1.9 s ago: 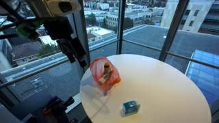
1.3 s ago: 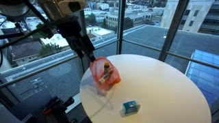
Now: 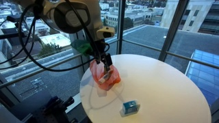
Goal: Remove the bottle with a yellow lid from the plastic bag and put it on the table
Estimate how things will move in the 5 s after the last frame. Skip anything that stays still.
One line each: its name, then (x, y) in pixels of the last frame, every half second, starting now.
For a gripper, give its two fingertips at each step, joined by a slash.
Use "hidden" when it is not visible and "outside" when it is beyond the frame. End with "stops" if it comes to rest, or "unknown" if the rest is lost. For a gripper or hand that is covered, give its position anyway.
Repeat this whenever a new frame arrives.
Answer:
gripper: (108, 71)/(99, 64) (107, 73)/(98, 66) (105, 76)/(96, 70) (106, 75)/(98, 70) (108, 72)/(100, 67) (110, 69)/(102, 65) (111, 70)/(104, 66) (111, 69)/(104, 65) (110, 67)/(103, 63) stops

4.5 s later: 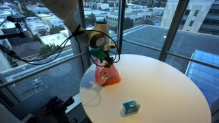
bottle with yellow lid: (107, 69) (107, 69) (107, 69) (107, 69) (108, 68) (106, 68) (105, 70) (105, 74) (106, 77) (109, 81) (111, 83)
red plastic bag: (107, 73) (107, 73) (107, 73) (107, 73) (107, 73) (107, 74) (107, 75) (106, 76) (106, 78) (107, 79) (108, 81)
small white carton: (106, 76) (106, 76) (106, 76) (106, 76) (106, 76) (105, 78) (105, 79) (105, 80) stops
gripper: (110, 67)/(102, 63) (109, 67)/(103, 64) (109, 66)/(104, 64) (109, 66)/(105, 64) (110, 66)/(106, 64) (108, 66)/(104, 64) (107, 67)/(103, 65) (107, 70)/(103, 68) (108, 73)/(104, 71) (112, 77)/(107, 75) (113, 80)/(108, 77)

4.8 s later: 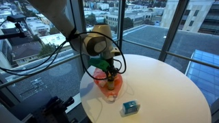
bottle with yellow lid: (111, 83) (111, 84) (111, 84) (111, 84) (111, 84) (111, 84) (111, 84) (111, 84) (111, 83) (110, 82) (109, 78)
red plastic bag: (108, 80) (107, 81) (106, 80) (106, 80) (106, 80) (106, 80) (106, 79) (106, 78) (106, 78) (106, 77) (106, 76)

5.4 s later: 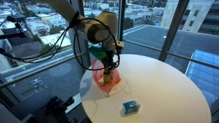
bottle with yellow lid: (107, 75) (112, 71) (121, 72) (128, 77) (127, 88) (127, 93) (129, 94) stops
gripper: (109, 73)/(106, 70) (114, 69)/(110, 66) (124, 66)/(120, 62) (132, 75)/(128, 71) (130, 87)/(126, 82) (130, 93)/(127, 87) (133, 94)/(128, 89) (133, 94)/(128, 89) (134, 95)/(127, 86) (133, 89)/(124, 80) (125, 79)/(115, 71)

